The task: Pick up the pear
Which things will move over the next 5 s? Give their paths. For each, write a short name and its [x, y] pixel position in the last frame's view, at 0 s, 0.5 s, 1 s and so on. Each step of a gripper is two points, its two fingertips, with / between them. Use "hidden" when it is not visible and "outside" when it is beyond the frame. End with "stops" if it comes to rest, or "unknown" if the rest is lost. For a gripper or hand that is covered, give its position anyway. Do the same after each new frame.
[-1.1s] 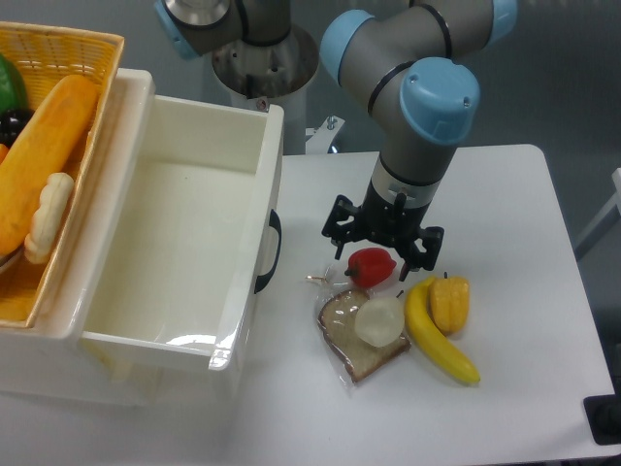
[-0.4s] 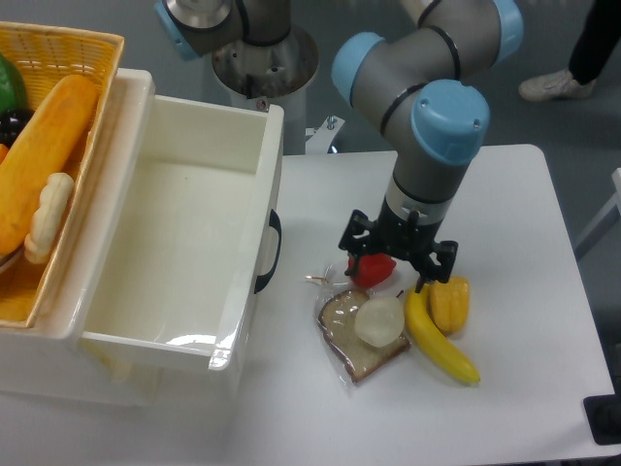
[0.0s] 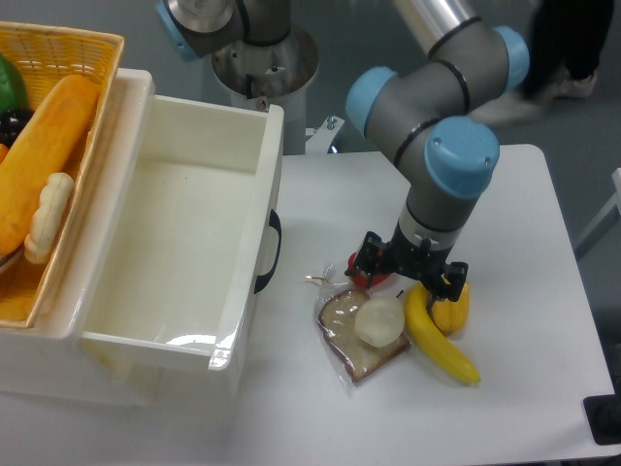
pale pear: [379, 321] [379, 321] [379, 321] [377, 321] [386, 324] [383, 318] [387, 319] [385, 319] [386, 316] [392, 307] [389, 282]
gripper: [428, 304]/[371, 285] [433, 317]/[384, 289] [430, 329]/[384, 299] [424, 329]/[378, 299] [421, 328]/[375, 298] [418, 329]/[372, 299] [413, 326]/[369, 295] [410, 328]/[366, 297] [403, 323]/[375, 303] [414, 316]/[385, 297] [405, 289]/[379, 266]

